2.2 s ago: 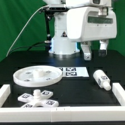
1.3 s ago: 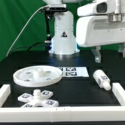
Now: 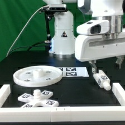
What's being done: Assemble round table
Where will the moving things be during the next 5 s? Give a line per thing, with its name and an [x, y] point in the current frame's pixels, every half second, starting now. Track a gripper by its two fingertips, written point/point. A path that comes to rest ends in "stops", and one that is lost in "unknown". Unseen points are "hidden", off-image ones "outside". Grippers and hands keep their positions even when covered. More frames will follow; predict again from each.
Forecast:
white cylindrical table leg: [102, 79] [102, 79] [101, 78] [100, 75] [100, 73] [100, 71] stops
gripper: [98, 73]/[115, 70] [95, 77]/[113, 74] [95, 84]/[112, 81] [99, 84]/[107, 82] [100, 75]/[107, 73] [100, 75]/[107, 73] [98, 75]/[106, 74] [96, 75]/[109, 73] [85, 66]/[101, 63] [76, 61]/[93, 58] [56, 59]/[73, 55]

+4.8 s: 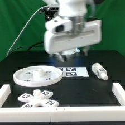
white round tabletop: [38, 76] [38, 76] [38, 76] [38, 76] [37, 76] [35, 77] [37, 77] [38, 77] stops
gripper: [71, 61]/[87, 57] [48, 60]/[64, 57] [41, 66]/[56, 62] [28, 72]/[43, 68] [27, 74]/[41, 69] [30, 73]/[39, 70] [34, 71]/[34, 71] [36, 66]/[41, 65] [31, 69]/[45, 65] [30, 75]/[45, 72] [33, 75]/[43, 73]

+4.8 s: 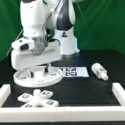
white round tabletop: [38, 77] [40, 76] [50, 78] [63, 79] [73, 82] [81, 89] [84, 93] [85, 95] [85, 97] stops
gripper: [32, 76]/[44, 72] [34, 75]/[43, 73] [51, 76]/[61, 74] [52, 77]/[61, 75] [69, 81]/[80, 79] [72, 83]/[82, 80] [77, 91]/[89, 88] [78, 93]/[89, 90] [78, 96]/[90, 94] [75, 96]/[93, 93] [80, 84]/[100, 82]

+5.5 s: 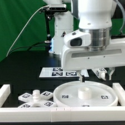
gripper: [84, 82]/[105, 80] [93, 73]/[112, 71] [95, 73]/[115, 72] [95, 73]/[110, 69] [100, 75]/[106, 69] [107, 76]/[102, 69] [116, 73]/[104, 67] [111, 72]/[97, 67] [104, 72]/[103, 66] [99, 72]/[107, 67] [95, 71]/[109, 68]

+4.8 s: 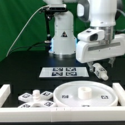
white cylindrical table leg: [100, 71] [100, 71] [99, 71] [101, 69] [99, 69] [98, 70] [96, 71] [95, 74] [96, 75] [94, 76] [94, 76]
gripper: [95, 71]/[108, 68] [95, 72]/[109, 69] [98, 73]/[107, 71] [101, 72]/[107, 70] [104, 67]/[107, 65] [104, 69]/[103, 66] [104, 70]/[100, 68] [104, 71]/[97, 69] [102, 71]/[94, 70] [103, 72]/[91, 70] [105, 72]/[88, 69]

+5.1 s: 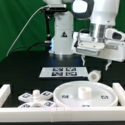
gripper: [104, 70]/[88, 67] [100, 69]/[88, 63] [98, 69]/[92, 63] [92, 68]/[100, 63] [90, 67]/[104, 64] [87, 67]/[106, 66] [86, 67]/[105, 67] [84, 68]/[102, 68] [87, 69]/[105, 71] [84, 72]/[102, 74] [85, 74]/[102, 76]

